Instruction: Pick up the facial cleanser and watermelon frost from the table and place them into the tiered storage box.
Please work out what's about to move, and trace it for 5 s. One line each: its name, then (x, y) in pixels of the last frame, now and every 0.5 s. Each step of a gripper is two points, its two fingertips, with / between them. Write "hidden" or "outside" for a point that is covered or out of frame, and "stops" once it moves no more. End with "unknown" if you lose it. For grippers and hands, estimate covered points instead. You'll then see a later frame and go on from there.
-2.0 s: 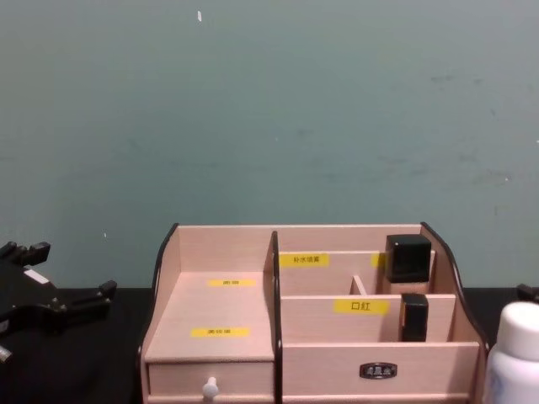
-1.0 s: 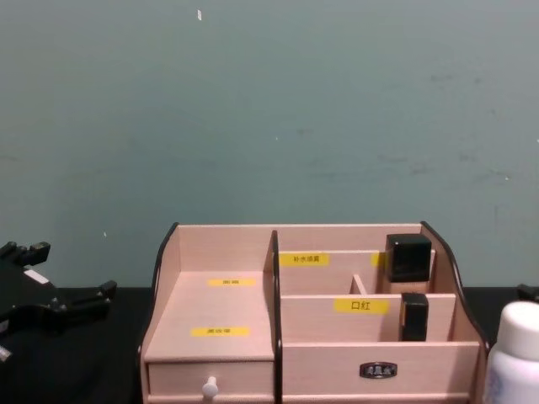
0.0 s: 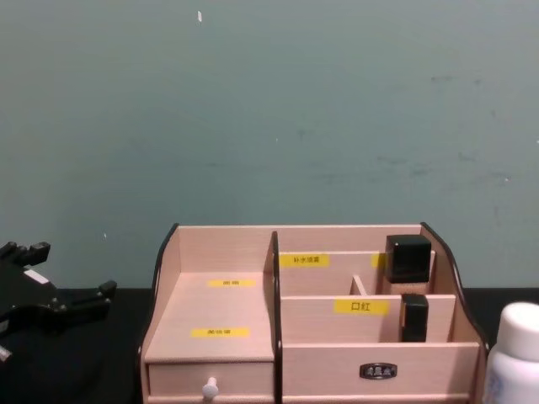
robot's right gripper: outside outside outside outside outside outside (497, 392)/outside (478, 383)/(536, 347) (467, 392)/(525, 355) (469, 389)/(523, 355) (478, 381)/(513, 359)

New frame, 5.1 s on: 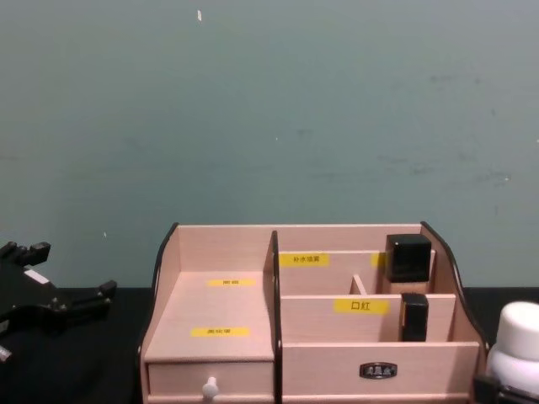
white spray bottle: (514, 397) (510, 372) (492, 327) (420, 226) (374, 208) (355, 207) (343, 210) (335, 216) (338, 234) (334, 250) (330, 263)
robot's right gripper: (478, 381)/(513, 359) (479, 377)/(514, 355) (465, 316)/(500, 295) (390, 199)/(425, 185) (337, 182)/(373, 169) (320, 183)/(355, 171) (311, 190)/(345, 178) (307, 193)/(340, 181) (310, 213)/(342, 201) (305, 227)/(338, 216) (301, 228)/(343, 213)

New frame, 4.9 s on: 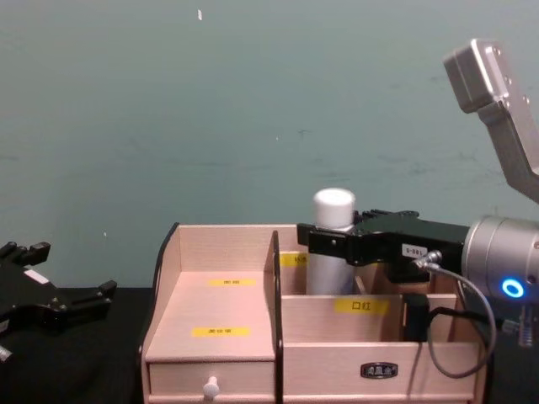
robot's right gripper: (303, 227)/(341, 214) (296, 230)/(350, 211) (319, 195)/(373, 171) (372, 235)/(430, 199) (432, 371)/(492, 321) outside outside outside outside outside outside

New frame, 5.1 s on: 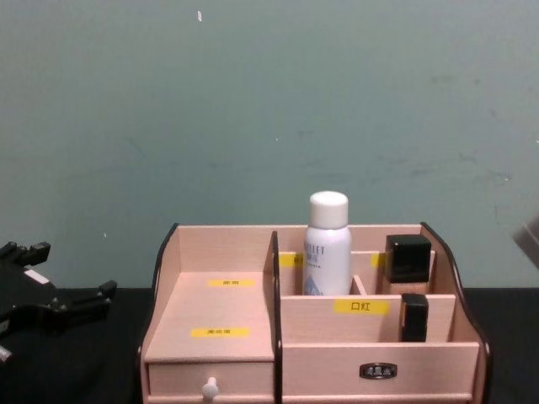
clear jar with blue lid: hidden hidden hidden hidden hidden (289, 300) (251, 280) (230, 277) (224, 276) (222, 276) (219, 286)
robot's right gripper: outside outside outside outside (322, 353)/(362, 315) (269, 282)/(311, 250) (234, 260)/(276, 232) (206, 263)/(248, 236) (204, 259)/(245, 234) (204, 261)/(244, 237) (200, 271)/(241, 248)

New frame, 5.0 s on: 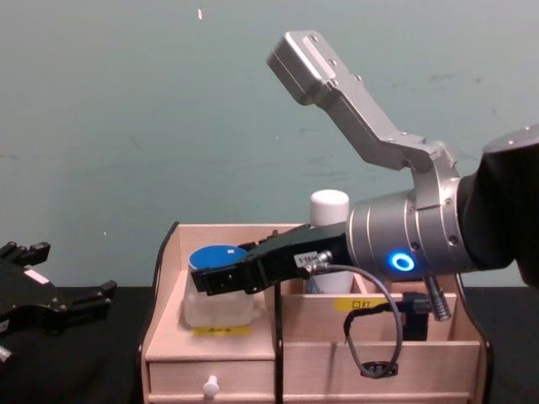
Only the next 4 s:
robot's right gripper: (200, 271)/(241, 248) (197, 273)/(245, 245) (199, 259)/(256, 227) (232, 161)/(296, 129) (359, 141)/(434, 106) (461, 205)/outside (478, 271)/outside (478, 267)/outside (478, 266)/outside

